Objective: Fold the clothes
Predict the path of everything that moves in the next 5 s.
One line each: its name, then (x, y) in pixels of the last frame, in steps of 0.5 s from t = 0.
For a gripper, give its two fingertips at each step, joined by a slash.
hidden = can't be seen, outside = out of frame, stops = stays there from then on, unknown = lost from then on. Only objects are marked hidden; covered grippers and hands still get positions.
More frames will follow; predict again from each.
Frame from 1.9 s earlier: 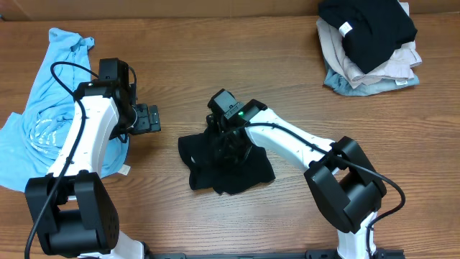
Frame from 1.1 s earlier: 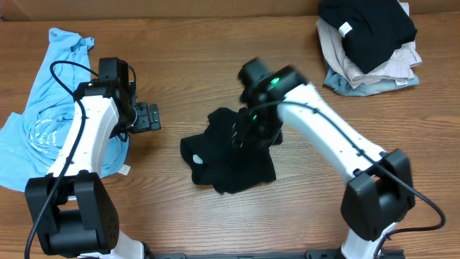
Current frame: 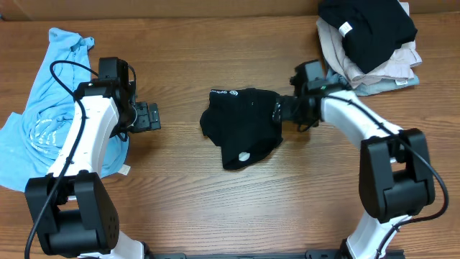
black shirt with white logo: (242, 125) (242, 125) (242, 125) (245, 123) (250, 121) (248, 121) (245, 118) (238, 113) (246, 113) (262, 109) (276, 87)
robot's right gripper: (273, 113)/(299, 118) (259, 113)/(288, 132) (235, 126)/(256, 151) (250, 132)/(280, 144) (272, 122)/(303, 126) (251, 127)/(276, 146) (241, 122)/(258, 139) (239, 125)/(245, 131) (246, 129)/(247, 129) (274, 120)/(275, 120) (274, 88)/(275, 88)

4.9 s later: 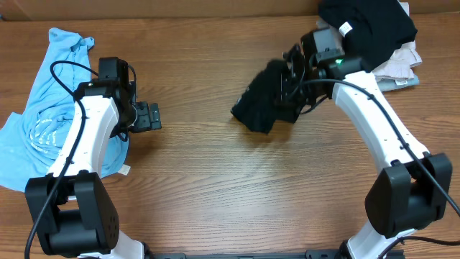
black shirt with white logo: (269, 98) (305, 41) (362, 15) (372, 19) (370, 28) (368, 36) (365, 36) (360, 36) (362, 37) stops
robot's right gripper: (274, 97)/(275, 97) (313, 37)/(314, 38) outside (373, 1)/(374, 2) (380, 38)/(396, 59) (406, 18)/(428, 42) outside/(396, 1) (344, 20)/(372, 30) (368, 2)/(399, 15) outside outside

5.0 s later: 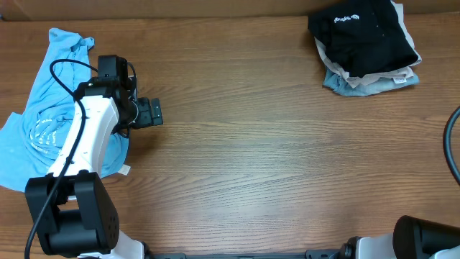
robot's left gripper: (125, 126)/(159, 118) (125, 126)/(159, 118) (125, 126)/(159, 118) (125, 126)/(159, 118) (125, 126)/(159, 118) (125, 126)/(159, 118) (125, 126)/(159, 118) (125, 124)/(159, 117) (93, 90)/(140, 85) (96, 130)/(140, 126) (107, 148)/(146, 143)
robot's right gripper: outside outside outside (337, 96)/(378, 90) (331, 132)/(369, 129) (327, 146)/(363, 145) stops

